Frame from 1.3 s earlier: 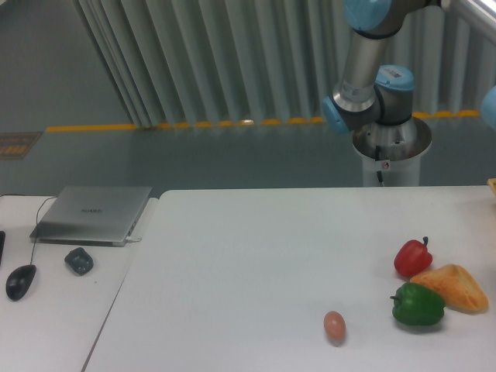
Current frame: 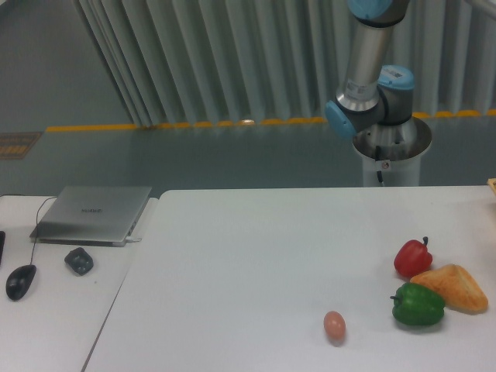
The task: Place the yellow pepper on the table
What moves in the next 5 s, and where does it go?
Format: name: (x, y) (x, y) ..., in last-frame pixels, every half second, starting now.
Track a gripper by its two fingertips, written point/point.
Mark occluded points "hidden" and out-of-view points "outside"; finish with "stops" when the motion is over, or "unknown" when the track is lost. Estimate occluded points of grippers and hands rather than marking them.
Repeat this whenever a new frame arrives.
yellow bell pepper: hidden hidden hidden hidden hidden hidden hidden hidden hidden (488, 243) (483, 254)
gripper: outside outside outside outside outside outside outside outside outside outside/(491, 241) (486, 262)/(472, 257)

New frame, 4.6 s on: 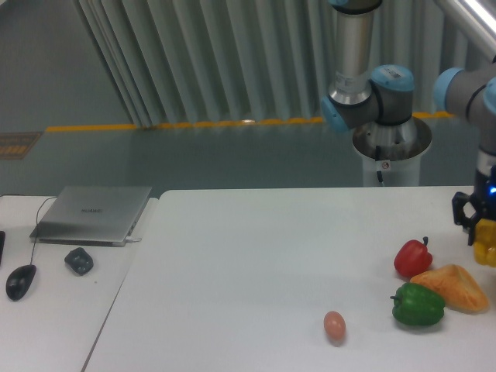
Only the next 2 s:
yellow bell pepper: (488, 243) (481, 257) (494, 261) (494, 267) (494, 269)
gripper: (490, 250)/(479, 247) (491, 264)/(467, 257) outside/(459, 246) outside/(478, 239) outside/(492, 234)

